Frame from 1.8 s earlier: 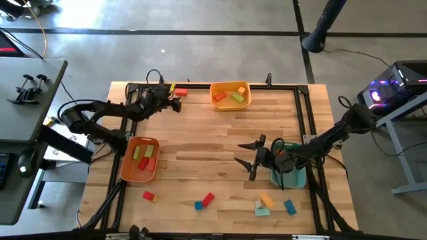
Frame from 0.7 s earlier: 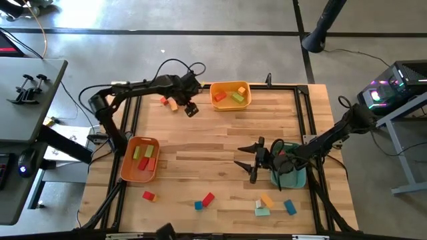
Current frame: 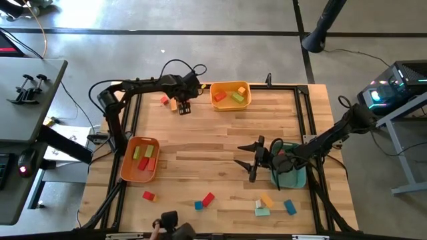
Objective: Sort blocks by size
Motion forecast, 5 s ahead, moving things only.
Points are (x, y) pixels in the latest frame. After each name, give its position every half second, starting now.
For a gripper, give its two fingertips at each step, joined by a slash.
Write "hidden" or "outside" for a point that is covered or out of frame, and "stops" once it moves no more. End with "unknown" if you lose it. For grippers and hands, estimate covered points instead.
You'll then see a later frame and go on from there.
long red-orange block: hidden hidden hidden hidden hidden (189, 113) (189, 114) (197, 107) (225, 89) hidden (226, 100)
robot's left gripper: (184, 95)/(185, 105) (186, 102)/(186, 110) (189, 97)/(189, 105) (180, 98)/(187, 103) (181, 99)/(190, 104) (189, 105)/(197, 112) (186, 110)/(194, 116) (191, 114)/(193, 117) (224, 85)/(226, 88) (227, 93)/(229, 98) (224, 88)/(227, 96)
robot's right gripper: (234, 160)/(237, 148) (234, 161)/(237, 149) (234, 162)/(237, 150) (234, 162)/(237, 150) (235, 163)/(238, 151) (235, 163)/(238, 151) (236, 164)/(239, 153) (248, 161)/(253, 149) (253, 155)/(261, 143) stops

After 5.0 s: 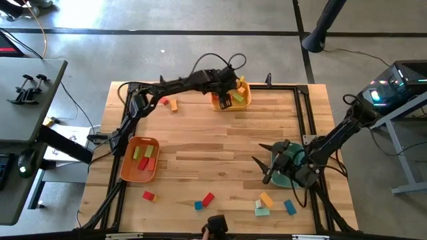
long orange block: (267, 200) (267, 200) (267, 200) (267, 200) (267, 200) (267, 200) (267, 200) (266, 201) (264, 195) (241, 183) (225, 201)
robot's left gripper: (224, 88)/(227, 96) (236, 120)/(237, 129) (224, 162)/(224, 174) (216, 161)/(218, 172) (215, 161)/(218, 172) (216, 155)/(219, 166) (217, 153)/(221, 163) (217, 153)/(220, 163) (217, 153)/(220, 163) (222, 163)/(223, 174) (222, 167)/(222, 178)
robot's right gripper: (252, 156)/(259, 145) (249, 163)/(254, 151) (242, 189)/(240, 176) (242, 197)/(241, 182) (269, 212)/(272, 200) (274, 217)/(279, 205) (268, 212)/(274, 201) (266, 207)/(270, 199) (269, 202)/(272, 196) (241, 186)/(243, 179) (225, 207)/(223, 199)

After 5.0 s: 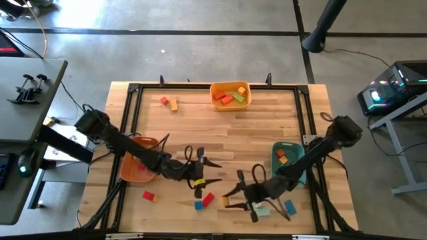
long orange block: (225, 201) (228, 178) (228, 179) (227, 178) (226, 177) (225, 177) (220, 175) (207, 167) hidden hidden (140, 158)
robot's left gripper: (222, 167)/(222, 178) (230, 173)/(229, 185) (230, 173)/(229, 184) (230, 170)/(229, 182) (230, 171)/(230, 182) (230, 171)/(230, 182) (229, 175)/(229, 181) (195, 147)/(198, 151) (143, 152)/(146, 155) (135, 147)/(143, 153) (177, 143)/(185, 152)
robot's right gripper: (225, 207)/(223, 199) (229, 183)/(229, 176) (226, 183)/(227, 175) (226, 183)/(226, 176) (227, 180)/(228, 173) (224, 183)/(224, 175) (224, 185)/(225, 175) (232, 180)/(234, 168) stops

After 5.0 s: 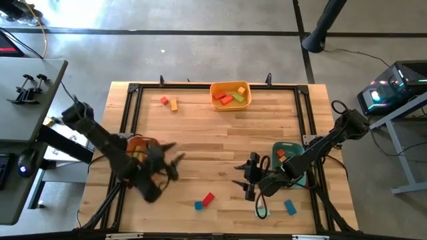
long red block: hidden hidden (148, 196) (148, 196) (148, 195) (153, 188) (163, 179) hidden (184, 180) hidden hidden
robot's left gripper: (177, 143)/(185, 152) (217, 196)/(214, 212) (221, 197)/(218, 212) (187, 198)/(187, 212) (137, 198)/(146, 207) (141, 190)/(152, 197) (158, 182)/(167, 191) (163, 174)/(171, 183) (171, 178)/(176, 184) (210, 159)/(212, 163) (227, 100)/(229, 103)
robot's right gripper: (232, 180)/(234, 169) (230, 180)/(232, 168) (230, 181)/(232, 169) (230, 181)/(232, 169) (230, 181)/(232, 169) (230, 181)/(232, 169) (231, 181)/(232, 169) (231, 181)/(232, 169) (231, 181)/(232, 169) (239, 179)/(241, 167) (249, 166)/(254, 154)

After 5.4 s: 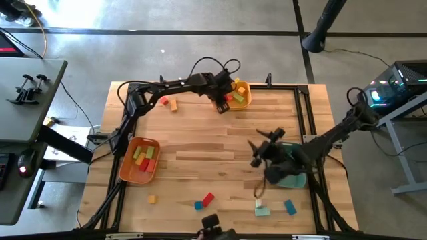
small red-orange cube: (164, 101) (164, 101) (164, 101) (164, 101) (164, 101) (164, 101) (164, 103) (165, 107) hidden hidden (235, 145)
robot's left gripper: (221, 98)/(223, 102) (218, 97)/(221, 105) (224, 127)/(226, 137) (179, 112)/(187, 117) (164, 94)/(173, 99) (159, 97)/(168, 102) (165, 100)/(171, 103) (164, 104)/(168, 106) (176, 103)/(180, 107) (222, 125)/(223, 130) (237, 141)/(236, 146)
robot's right gripper: (248, 140)/(255, 131) (249, 126)/(257, 118) (245, 149)/(248, 138) (244, 142)/(248, 132) (241, 141)/(244, 131) (240, 142)/(244, 131) (240, 143)/(244, 132) (241, 143)/(244, 132) (243, 143)/(247, 133) (239, 145)/(244, 135) (240, 155)/(245, 144)

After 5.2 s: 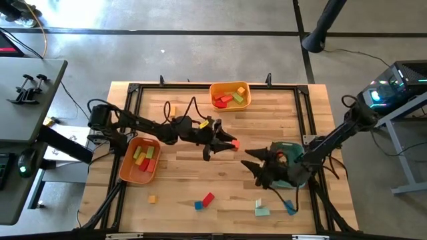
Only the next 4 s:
small red-orange cube: (235, 145) (234, 145) (235, 145) (251, 158) (271, 167) hidden hidden hidden (291, 155)
robot's left gripper: (237, 141)/(235, 146) (237, 141)/(235, 146) (237, 141)/(235, 146) (236, 142)/(233, 150) (236, 142)/(234, 150) (237, 142)/(234, 150) (236, 147)/(233, 155) (234, 153)/(232, 161) (232, 171)/(229, 180)
robot's right gripper: (241, 160)/(245, 150) (235, 147)/(237, 139) (233, 150)/(234, 144) (252, 166)/(253, 160) (270, 167)/(271, 161) (287, 159)/(291, 155) (288, 157)/(293, 153) (286, 154)/(293, 148) (268, 199)/(268, 190)

